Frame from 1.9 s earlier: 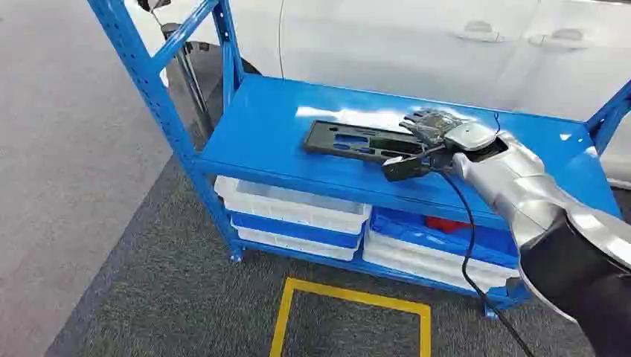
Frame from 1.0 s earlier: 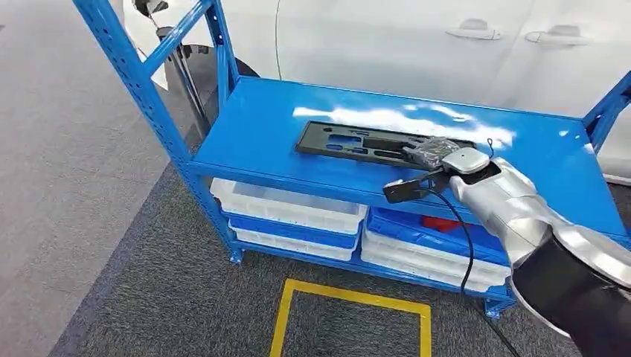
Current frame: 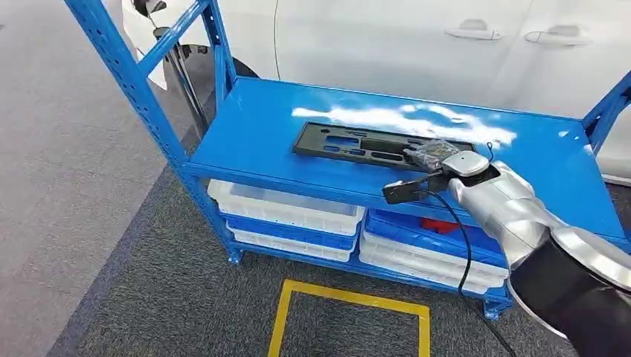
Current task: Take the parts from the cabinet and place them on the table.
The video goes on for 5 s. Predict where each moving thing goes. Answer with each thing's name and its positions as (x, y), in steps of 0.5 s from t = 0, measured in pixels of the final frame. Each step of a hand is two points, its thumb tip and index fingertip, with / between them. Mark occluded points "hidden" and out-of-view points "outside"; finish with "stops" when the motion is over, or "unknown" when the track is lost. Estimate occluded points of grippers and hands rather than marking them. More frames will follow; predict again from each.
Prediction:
black license plate holder: (383, 148) (386, 158) (391, 155) (371, 121) (393, 45) (406, 27) (408, 71) (412, 82) (416, 93) stops
right robot hand: (415, 168)/(403, 151) (417, 167)/(408, 155) (423, 165)/(416, 152) (410, 128)/(403, 117) (406, 48)/(416, 44) (384, 77)/(390, 76) (355, 197)/(337, 195) (352, 212)/(331, 210) (349, 227)/(324, 225) (345, 223)/(324, 222) (341, 220)/(324, 219)

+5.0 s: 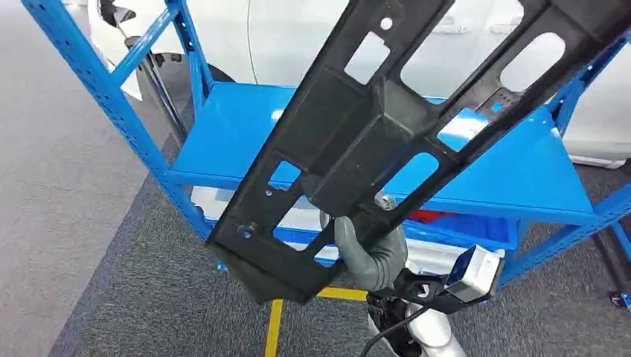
black license plate holder: (419, 91) (423, 91) (432, 95) (434, 96) (438, 94) (438, 94) (442, 98) (444, 100) (445, 103) (445, 106) (444, 108)
right robot hand: (341, 220)/(324, 219) (348, 221)/(330, 218) (355, 220)/(337, 218) (357, 221)/(338, 219) (361, 218)/(341, 216) (361, 218)/(341, 216) (365, 220)/(343, 218) (366, 222)/(345, 220) (369, 223)/(347, 221) stops

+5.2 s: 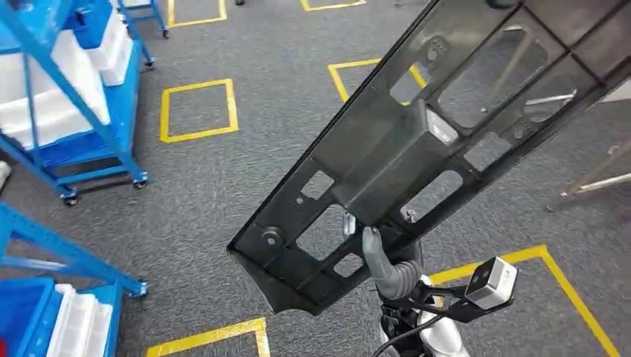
black license plate holder: (445, 108) (443, 108) (447, 107) (448, 108) (451, 108) (451, 108) (453, 107) (457, 106) stops

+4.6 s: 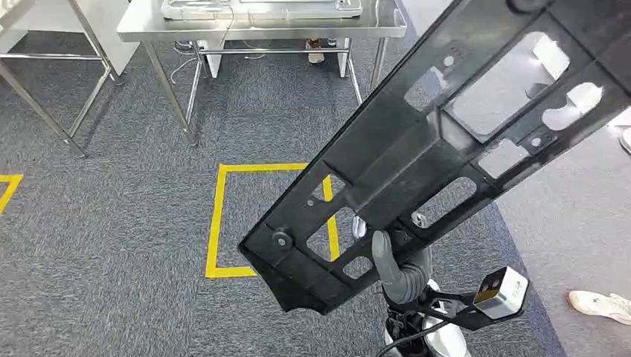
black license plate holder: (456, 108) (460, 108) (464, 107) (471, 106) (475, 106) (474, 92) (465, 69) (469, 66) (477, 73) stops
right robot hand: (380, 233)/(359, 229) (382, 233)/(361, 228) (384, 233)/(363, 227) (387, 231)/(366, 226) (388, 232)/(368, 227) (387, 221)/(368, 214) (386, 204)/(371, 197) (395, 199)/(380, 191) (404, 201)/(390, 192) (408, 200)/(394, 191) (411, 199)/(396, 190)

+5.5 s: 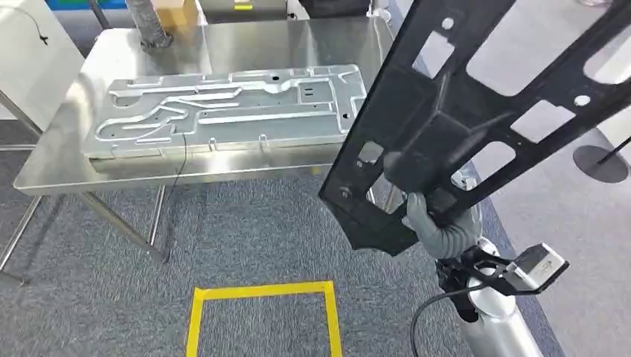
black license plate holder: (475, 67) (475, 70) (487, 70) (493, 73) (493, 74) (493, 73) (494, 70) (498, 68) (476, 40) (410, 41) (323, 75)
right robot hand: (415, 195)/(400, 186) (415, 196)/(400, 187) (425, 194)/(411, 185) (431, 197)/(416, 188) (432, 198)/(418, 189) (431, 197)/(417, 187) (432, 195)/(417, 186) (434, 195)/(420, 186) (440, 140)/(444, 128) (410, 109)/(420, 95) (354, 120)/(354, 106)

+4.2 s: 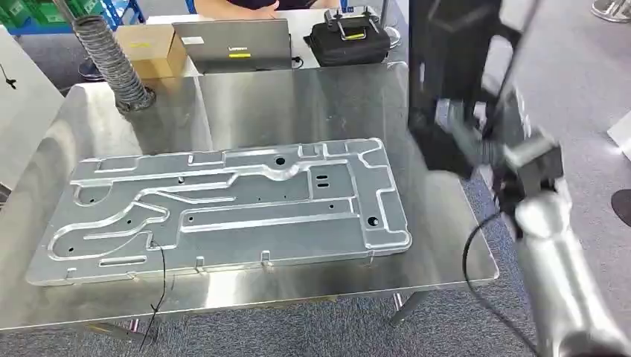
black license plate holder: (461, 20) (375, 55) (289, 89) (202, 124) (224, 156) (256, 207) (263, 197) (277, 199) (281, 195) (277, 186) (275, 176)
right robot hand: (443, 103)/(459, 89) (387, 114)/(393, 99) (332, 125)/(327, 110) (277, 136)/(261, 120) (283, 156)/(262, 132) (287, 164)/(247, 113) (294, 126)/(258, 78) outside outside outside outside

